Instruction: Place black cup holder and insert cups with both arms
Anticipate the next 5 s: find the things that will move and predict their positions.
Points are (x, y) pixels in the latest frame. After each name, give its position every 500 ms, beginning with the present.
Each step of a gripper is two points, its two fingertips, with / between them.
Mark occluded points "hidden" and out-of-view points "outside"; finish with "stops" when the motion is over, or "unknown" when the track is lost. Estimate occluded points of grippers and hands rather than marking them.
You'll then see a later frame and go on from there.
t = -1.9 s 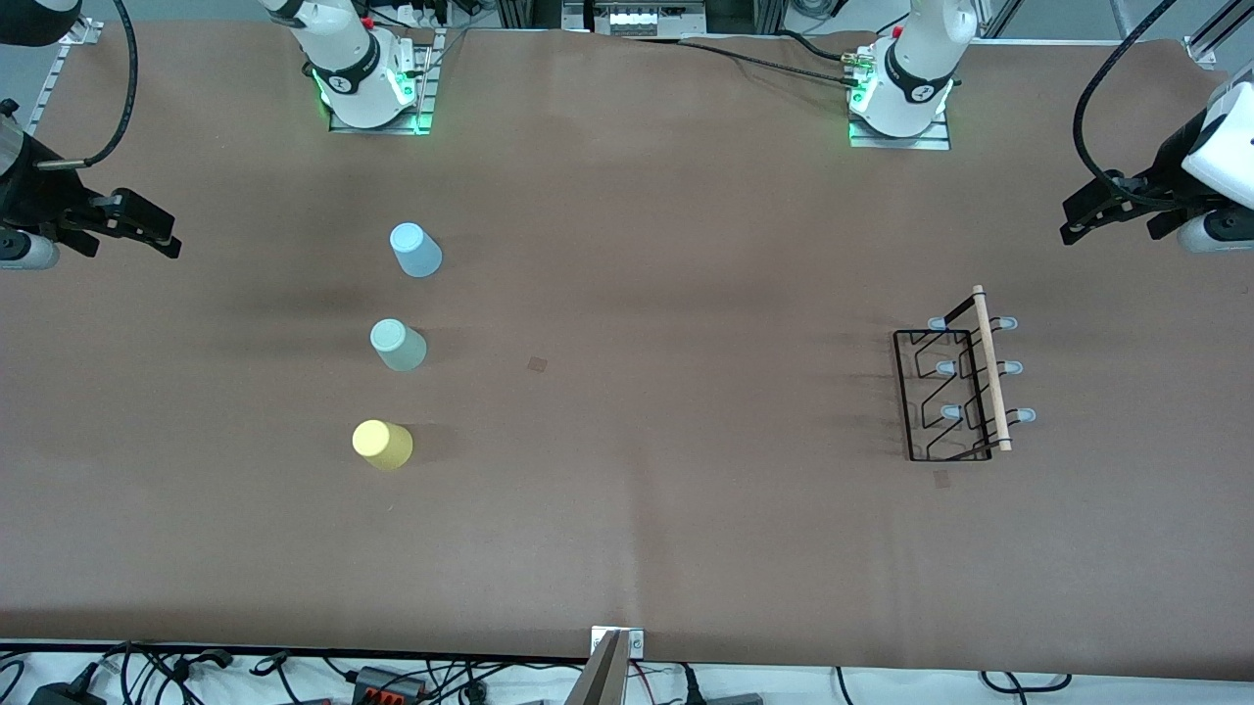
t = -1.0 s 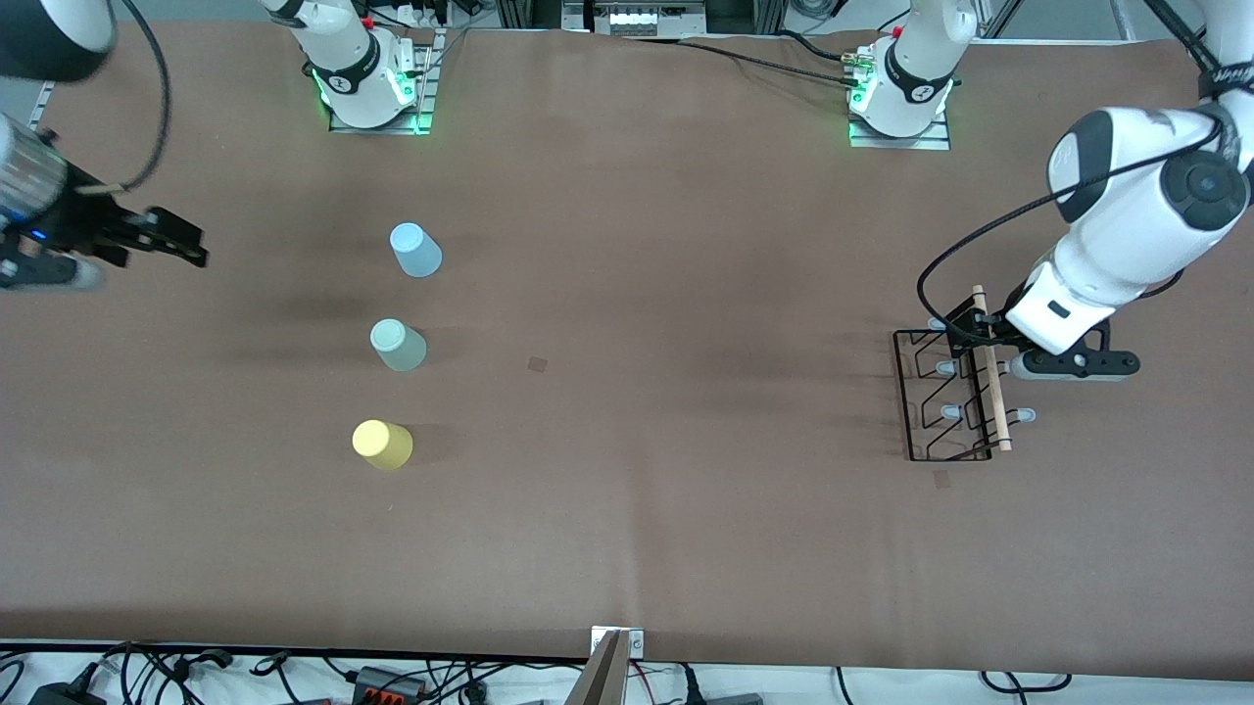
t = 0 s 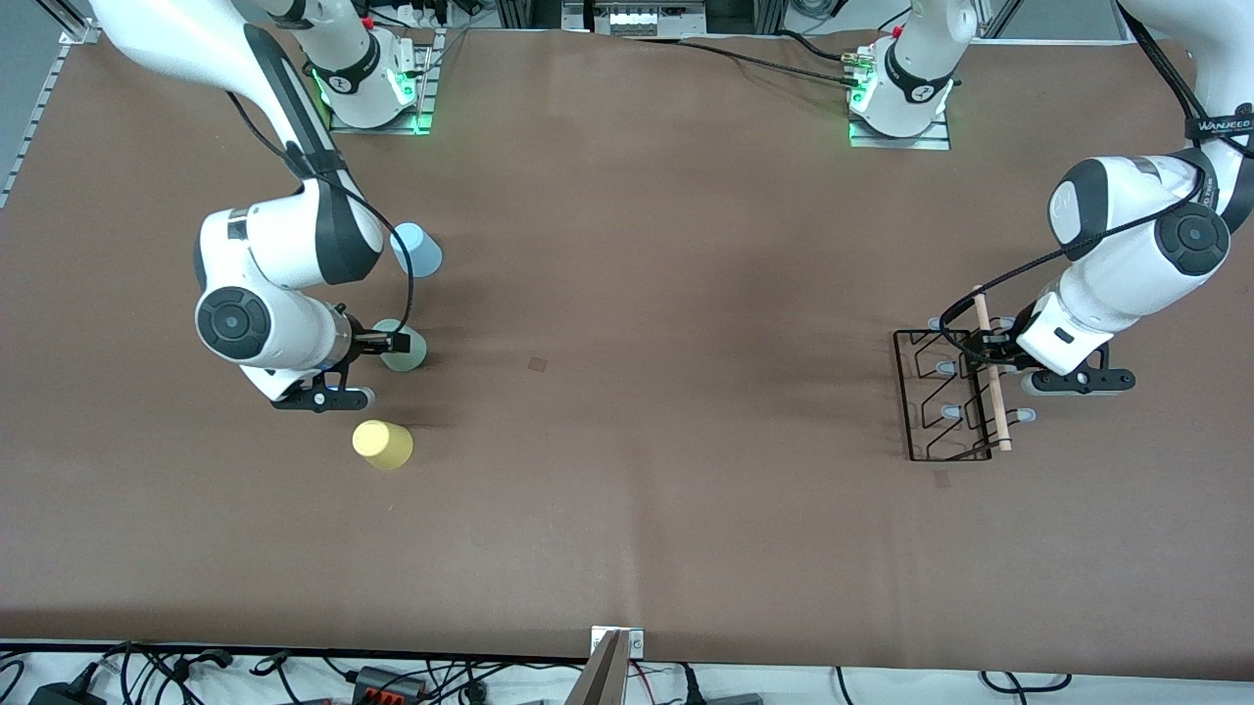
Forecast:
black wire cup holder with wooden handle: (960, 384) (960, 384) (929, 375) (894, 366) (763, 351) (656, 341) (635, 350) (619, 356) stops
pale green cup: (398, 345) (398, 345) (398, 345) (397, 345) (380, 351) (366, 357) (363, 358) (363, 357) (371, 354) (392, 345) (490, 307)
robot's left gripper: (971, 365)/(1016, 364) (977, 365)/(1000, 364) (978, 364)/(988, 364) (913, 345)/(923, 346) (757, 310)/(768, 311) (663, 319)/(673, 319) (626, 321)/(636, 321) (603, 328)/(612, 328) (605, 337)/(623, 337) (715, 349)/(762, 339) (963, 338)/(1034, 327)
robot's right gripper: (339, 345)/(396, 347) (354, 344)/(406, 348) (359, 337)/(411, 342) (361, 334)/(412, 340) (367, 340)/(402, 344) (326, 347)/(365, 352) (325, 348)/(364, 353) (328, 348)/(366, 352) (330, 349)/(369, 353) (349, 335)/(389, 338) (471, 282)/(510, 288)

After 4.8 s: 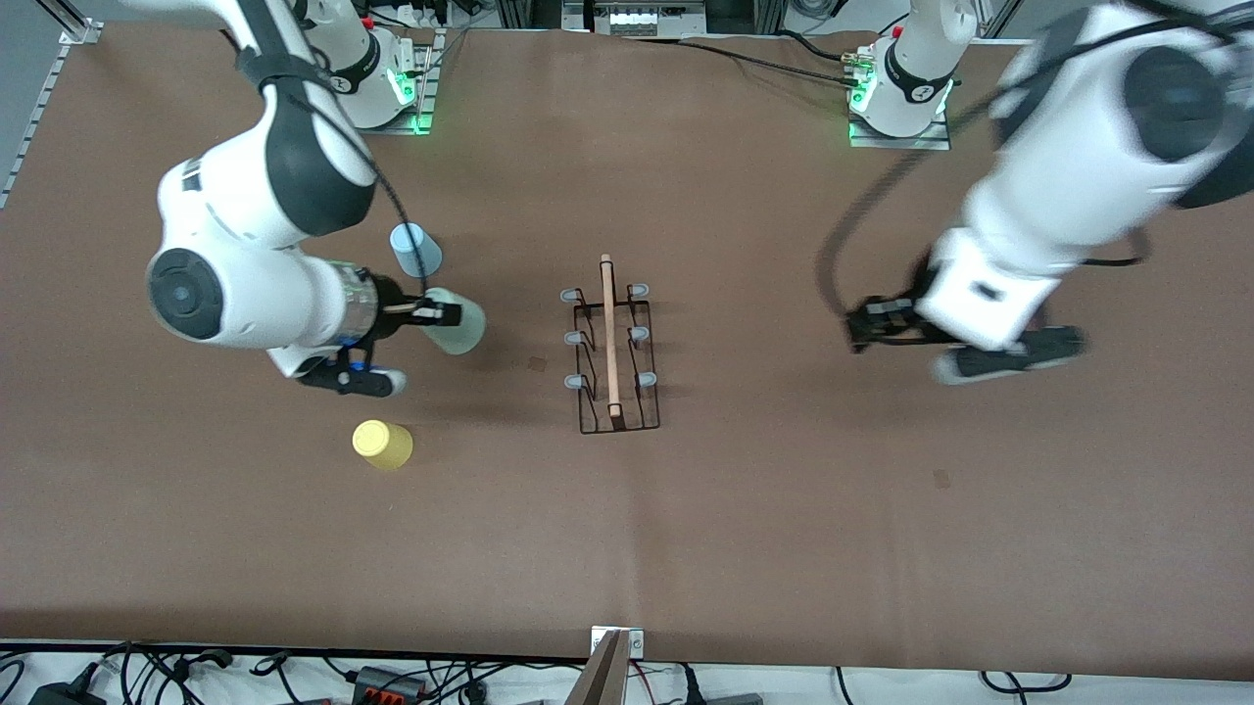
pale green cup: (453, 321) (539, 287) (569, 289) (571, 297) (574, 309) stops
yellow cup: (382, 445) (382, 445) (382, 445) (382, 445) (382, 445) (382, 445) (382, 445) (382, 445) (382, 445) (383, 442) (420, 435)
robot's left gripper: (857, 344)/(918, 332) (996, 309)/(1070, 300) (985, 304)/(1061, 297) (1031, 287)/(1112, 280) (1041, 257)/(1120, 249) (1033, 259)/(1110, 251) (1031, 261)/(1107, 253) (1030, 266)/(1106, 258) (1031, 267)/(1107, 260) (1038, 271)/(1114, 264) (1045, 273)/(1121, 265)
robot's right gripper: (417, 309)/(456, 314) (527, 258)/(566, 265) (542, 273)/(580, 281) (546, 285)/(582, 293) (510, 304)/(564, 323) (340, 395)/(394, 416) (324, 432)/(377, 447) (335, 440)/(387, 454) (342, 439)/(393, 449) (354, 430)/(390, 436) (388, 429)/(428, 432)

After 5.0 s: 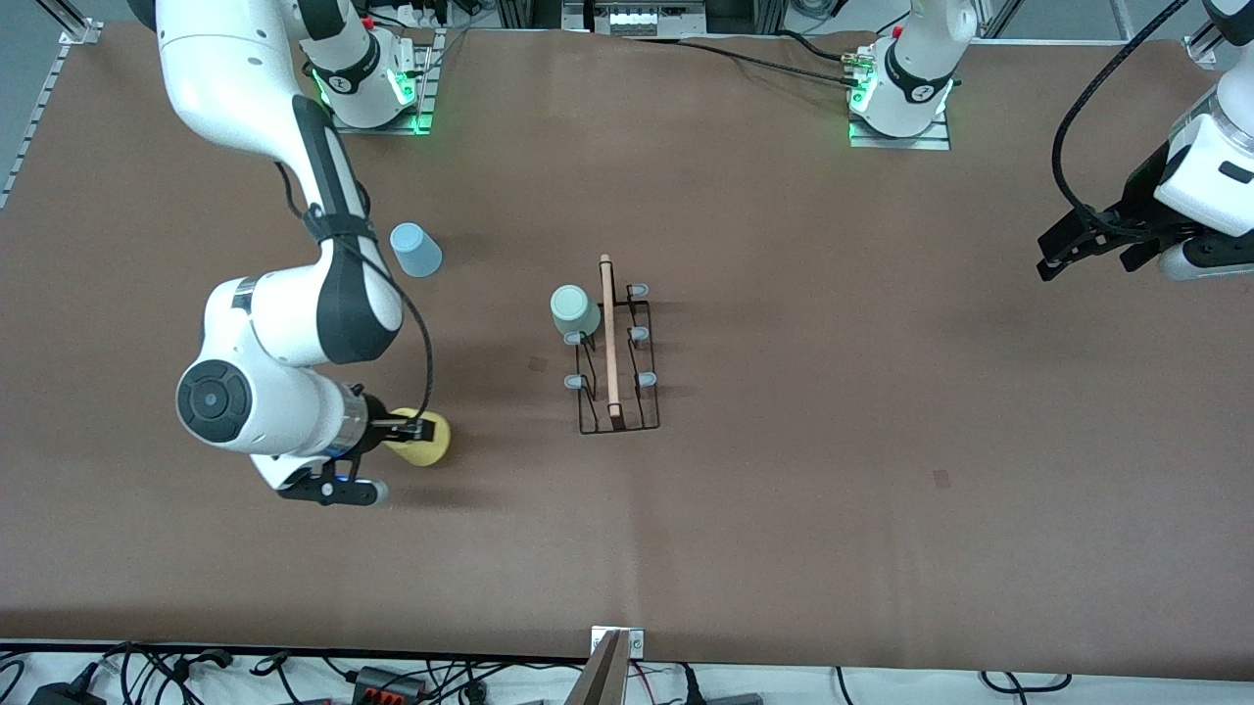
yellow cup: (419, 435) (500, 404) (554, 387) (572, 386) stops
robot's right gripper: (388, 429)/(427, 433) (487, 391)/(526, 400) (528, 370)/(567, 381) (543, 373)/(582, 383) (546, 377)/(591, 390) (475, 377)/(533, 396) (303, 364)/(370, 382) (184, 364)/(254, 378) (78, 333)/(153, 340) (51, 315)/(128, 320) (70, 297)/(144, 302)

